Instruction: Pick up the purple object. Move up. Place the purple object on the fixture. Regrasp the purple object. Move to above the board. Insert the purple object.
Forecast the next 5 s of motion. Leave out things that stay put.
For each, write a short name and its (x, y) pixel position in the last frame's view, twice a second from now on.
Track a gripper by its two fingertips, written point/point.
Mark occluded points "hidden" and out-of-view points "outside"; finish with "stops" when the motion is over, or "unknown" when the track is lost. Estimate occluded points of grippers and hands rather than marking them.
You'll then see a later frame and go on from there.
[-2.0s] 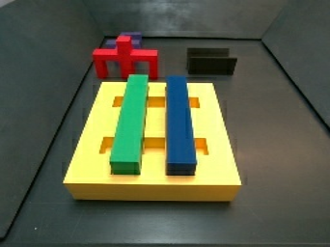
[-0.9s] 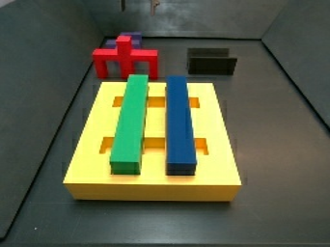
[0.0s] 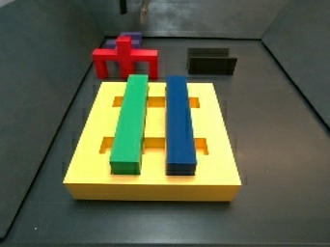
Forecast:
robot gripper: (123, 14)/(143, 24) (122, 19)/(133, 30) (118, 22)/(119, 35) (115, 23)/(110, 36) (113, 23)/(106, 35) (112, 26)/(105, 38) (112, 30)/(106, 43) (112, 32)/(107, 45) (112, 32)/(107, 45) (112, 33)/(107, 46) (113, 37)/(108, 50)

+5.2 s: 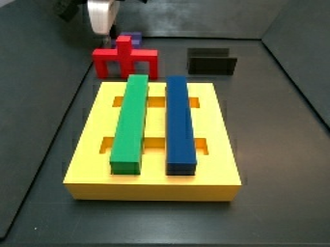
purple three-legged block: (126, 46) (126, 46) (126, 46) (126, 46) (126, 46) (126, 46) (126, 46) (127, 46) (128, 45) (127, 45) (126, 40)
robot gripper: (113, 38)/(108, 52) (112, 41)/(108, 52) (111, 44)/(107, 51) (111, 44)/(107, 51) (111, 44)/(107, 51) (111, 44)/(107, 51) (112, 44)/(108, 51) (113, 44)/(110, 50) (115, 43)/(112, 50) (114, 42)/(110, 48) (114, 37)/(111, 43)

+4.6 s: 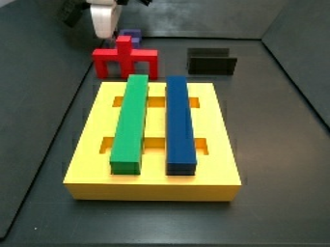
purple three-legged block: (126, 44) (126, 39) (127, 32) (134, 18) (141, 6) (150, 6) (158, 7) (165, 8) (171, 9) (176, 10) (181, 13)
robot gripper: (113, 41)/(110, 47) (114, 36)/(111, 42) (116, 29)/(113, 35) (123, 14)/(119, 20) (130, 2)/(126, 8) (138, 1)/(136, 7) (146, 1)/(145, 7) (151, 2)/(153, 8) (155, 4)/(160, 9) (162, 6)/(171, 11) (169, 10)/(182, 15)

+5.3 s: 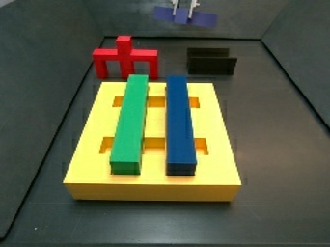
purple three-legged block: (185, 16) (194, 20) (204, 23) (210, 28) (211, 35) (210, 41) (209, 48) (210, 50) (213, 50) stops
robot gripper: (174, 15)/(190, 18) (185, 18)/(202, 20) (197, 21)/(214, 22) (206, 26)/(224, 27) (208, 33)/(226, 33) (207, 39)/(224, 39) (206, 46)/(222, 45) (207, 48)/(223, 47) (208, 49)/(228, 48) (201, 48)/(236, 47) (203, 43)/(240, 40)

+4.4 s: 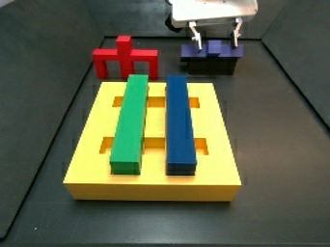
robot gripper: (200, 49)/(235, 48) (203, 44)/(239, 42) (206, 38)/(244, 35) (206, 35)/(245, 32) (205, 33)/(244, 32) (205, 31)/(242, 31) (200, 45)/(237, 47) (197, 49)/(233, 51) (196, 50)/(231, 51) (195, 52)/(230, 53) (194, 52)/(229, 54)

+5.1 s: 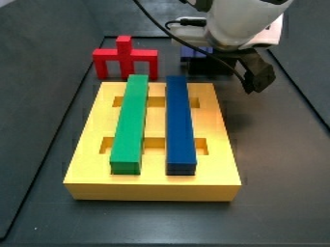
purple three-legged block: (212, 52) (212, 50) (212, 49) (214, 48) (216, 48) hidden hidden hidden hidden (195, 8) (160, 27)
robot gripper: (194, 53)/(229, 54) (200, 50)/(225, 51) (205, 48)/(221, 49) (207, 47)/(223, 48) (209, 47)/(225, 47) outside outside outside outside outside outside

